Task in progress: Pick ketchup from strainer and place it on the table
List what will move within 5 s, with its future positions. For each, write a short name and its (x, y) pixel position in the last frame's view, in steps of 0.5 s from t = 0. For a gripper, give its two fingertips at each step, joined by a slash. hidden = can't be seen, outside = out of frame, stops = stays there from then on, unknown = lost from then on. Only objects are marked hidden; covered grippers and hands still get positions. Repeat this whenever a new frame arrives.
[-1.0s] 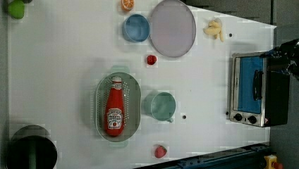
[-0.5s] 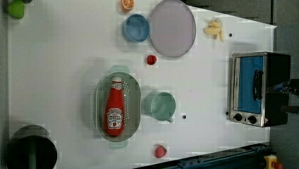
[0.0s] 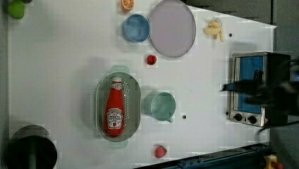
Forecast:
red ketchup bottle: (114, 108) (114, 108) (114, 108) (114, 108) (114, 107) (113, 103) (114, 103) (126, 100) (155, 76) (202, 52) (234, 50)
black robot gripper: (221, 88)/(245, 100) (157, 111)/(178, 115) (122, 114)/(140, 128) (113, 118)/(130, 125) (107, 118)/(124, 120) (104, 114)/(120, 115) (104, 114)/(118, 116) (113, 111)/(128, 114) (141, 84)/(157, 91) (189, 56)/(205, 66) (223, 53)/(237, 62)

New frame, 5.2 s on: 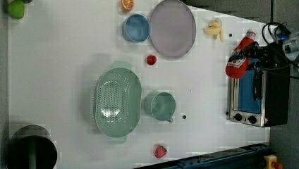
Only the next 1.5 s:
red ketchup bottle: (241, 55) (227, 62) (207, 70) (198, 77)
black robot gripper: (230, 57)/(244, 67) (218, 65)/(231, 73) (199, 74)/(211, 81) (193, 77)/(206, 85)

